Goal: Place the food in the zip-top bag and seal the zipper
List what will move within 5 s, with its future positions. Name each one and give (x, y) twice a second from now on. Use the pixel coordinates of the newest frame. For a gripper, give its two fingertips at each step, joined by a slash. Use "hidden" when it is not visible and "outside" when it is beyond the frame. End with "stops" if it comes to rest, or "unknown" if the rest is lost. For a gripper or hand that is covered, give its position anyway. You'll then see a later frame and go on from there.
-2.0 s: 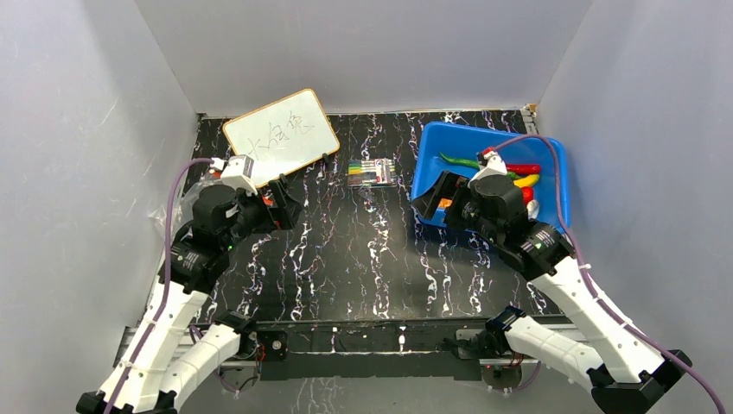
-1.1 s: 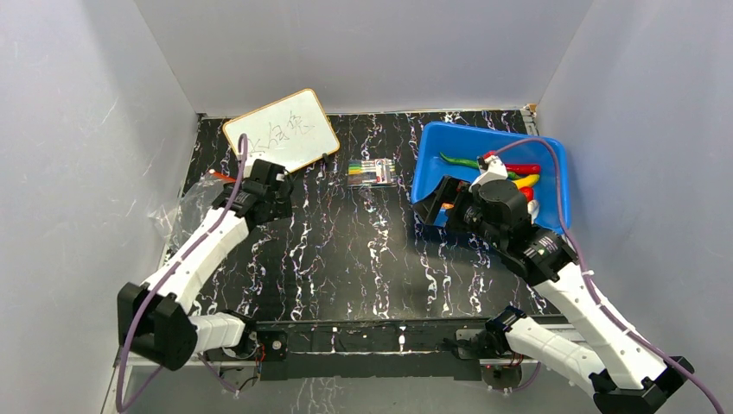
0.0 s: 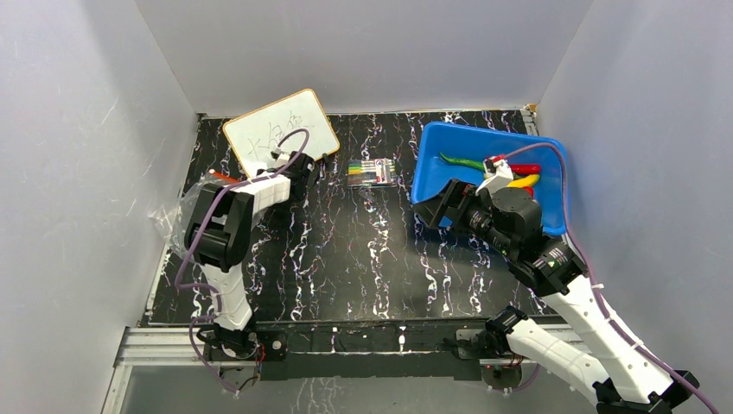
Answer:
clear zip-top bag with orange zipper: (202, 213) (204, 213) (223, 226) (265, 226) (299, 220) (327, 221) (333, 228) (332, 232) (329, 233) stops
robot's left gripper: (252, 204)/(267, 207) (259, 207)/(259, 207) (264, 203)/(264, 203) (292, 219)/(292, 219) (314, 219)/(314, 219) (325, 226)/(325, 226) (327, 231)/(327, 231) stops
robot's right gripper: (414, 207)/(441, 210) (414, 206)/(441, 210) (411, 205)/(435, 212) (395, 208)/(416, 219) (377, 209)/(395, 221) (365, 208)/(375, 218) (360, 187)/(368, 199) (359, 195)/(364, 201) (360, 195)/(366, 202) (367, 198)/(372, 205) (358, 200)/(364, 207)

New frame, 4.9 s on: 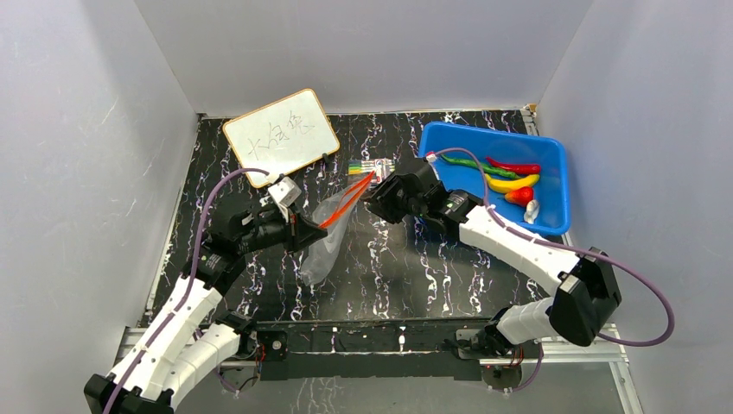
clear zip-top bag with orange zipper: (329, 226) (325, 232) (323, 234) (331, 222) (335, 210) (330, 212) (321, 216) (311, 218) (304, 219) stops
robot's left gripper: (327, 232)/(327, 232) (328, 236)/(328, 236) (328, 238)/(328, 238) (319, 220)/(330, 229) (319, 193)/(335, 200) (323, 200)/(323, 200) (297, 188)/(297, 188) (301, 215)/(301, 215) stops
robot's right gripper: (362, 200)/(368, 207) (355, 193)/(361, 201) (352, 201)/(357, 207) (356, 203)/(356, 203) (346, 192)/(346, 192) (338, 197)/(338, 197) (361, 211)/(361, 211) (348, 215)/(361, 214) (395, 164)/(415, 161) (467, 150)/(483, 149) (475, 167)/(489, 165)

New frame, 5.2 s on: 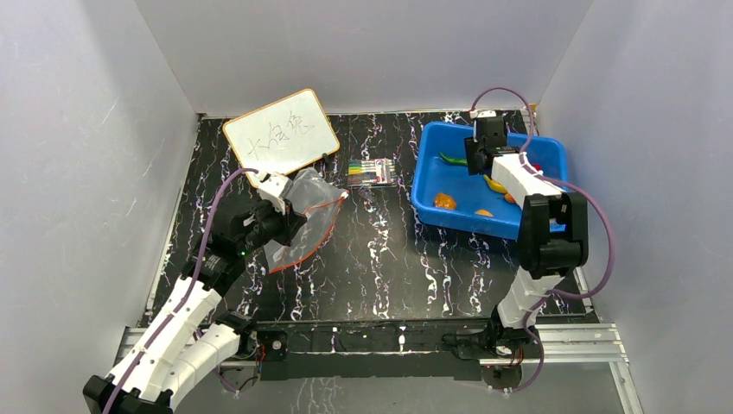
clear zip-top bag with orange zipper: (304, 220) (301, 218) (300, 218) (299, 218) (298, 218) (297, 217) (297, 217) (301, 218) (315, 209) (326, 208) (330, 210)
green chili pepper: (479, 166) (479, 166) (479, 166) (478, 166) (476, 166) (473, 160) (473, 153) (472, 149) (462, 147) (437, 151) (413, 162)
robot's left gripper: (306, 218)/(306, 218) (304, 217)/(304, 217) (302, 216)/(302, 216) (301, 217)/(301, 217) (301, 217)/(301, 217) (299, 216)/(299, 216) (299, 216)/(299, 216) (305, 216)/(305, 216) (320, 196)/(320, 196) (328, 197)/(328, 197) (334, 199)/(334, 199)
robot's right gripper: (477, 167)/(491, 165) (477, 172)/(491, 168) (482, 171)/(493, 167) (479, 168)/(491, 162) (476, 168)/(481, 165) (475, 166)/(479, 164) (476, 159)/(480, 157) (474, 156)/(478, 155) (450, 152)/(454, 149) (422, 158)/(425, 153) (391, 178)/(392, 173)

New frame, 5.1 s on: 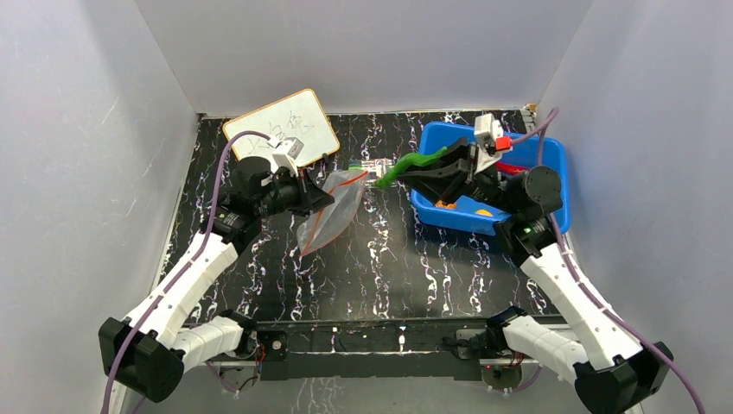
clear zip-top bag with orange zipper: (331, 210) (337, 213) (340, 217) (343, 223) (345, 222) (346, 218) (339, 222) (333, 226) (313, 209) (290, 210) (295, 232)
green chili pepper: (409, 164) (378, 188) (364, 206) (356, 221) (350, 232) (343, 238) (339, 237) (336, 237) (315, 217) (290, 199) hidden
robot's left gripper: (333, 198)/(333, 198) (338, 198)/(338, 198) (340, 203)/(340, 203) (344, 208)/(344, 208) (346, 214)/(346, 214) (346, 223)/(346, 223) (346, 219)/(346, 219) (336, 212)/(336, 212) (319, 196)/(319, 196) (294, 184)/(294, 184) (308, 219)/(308, 219)
robot's right gripper: (397, 174)/(399, 169) (363, 194)/(363, 188) (359, 208)/(360, 203) (360, 221)/(360, 216) (354, 224)/(353, 219) (360, 214)/(360, 210) (363, 217)/(364, 205) (343, 211)/(354, 200) (351, 206)/(363, 210) (344, 213)/(359, 215) (367, 195)/(385, 190)

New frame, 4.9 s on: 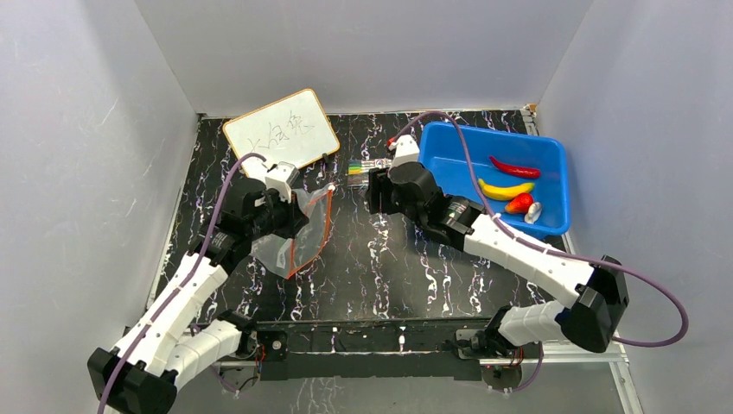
clear zip-top bag with orange zipper: (294, 231) (297, 234) (298, 233) (298, 233) (298, 233) (298, 233) (297, 233) (297, 233) (297, 233) (297, 233) (310, 232)
red chili pepper: (514, 169) (514, 169) (514, 169) (514, 169) (512, 169) (507, 168) (505, 167) hidden hidden (475, 146) (448, 160)
robot's right gripper: (368, 194)/(385, 190) (414, 173)/(430, 168) (460, 155)/(472, 151) (484, 157)/(493, 154) (486, 162)/(493, 159) (489, 153)/(496, 150) (492, 154)/(493, 153) (493, 148)/(494, 148) (482, 133)/(483, 133) (462, 130)/(462, 130) (440, 147)/(440, 147)

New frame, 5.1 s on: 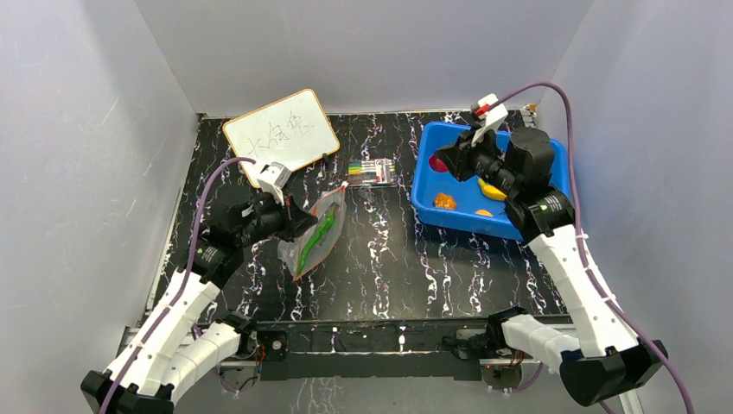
clear zip-top bag with orange zipper: (313, 232) (331, 224) (336, 226) (339, 231) (340, 231) (337, 236) (332, 241) (330, 238) (329, 241) (323, 242) (309, 233)
green chili pepper: (315, 239) (329, 236) (334, 240) (337, 245) (340, 245) (341, 242) (340, 238) hidden hidden hidden hidden
red chili pepper: (443, 162) (403, 183) (385, 200) (367, 208) (360, 213) (354, 219) (348, 226) (345, 230) (341, 234) (334, 236) (319, 225)
robot's left gripper: (317, 218)/(317, 218) (325, 210)/(325, 210) (331, 210)/(331, 210) (334, 214)/(334, 214) (336, 217)/(336, 217) (338, 213)/(338, 213) (340, 214)/(340, 214) (338, 216)/(338, 216) (339, 220)/(339, 220) (335, 223)/(335, 223) (319, 218)/(319, 218)
robot's right gripper: (436, 150)/(436, 150) (428, 166)/(428, 165) (413, 186)/(413, 185) (387, 198)/(386, 198) (374, 199)/(374, 199) (359, 208)/(359, 208) (341, 223)/(342, 222) (341, 238)/(341, 238) (339, 247)/(339, 246) (348, 257)/(350, 238) (349, 235)/(358, 217)

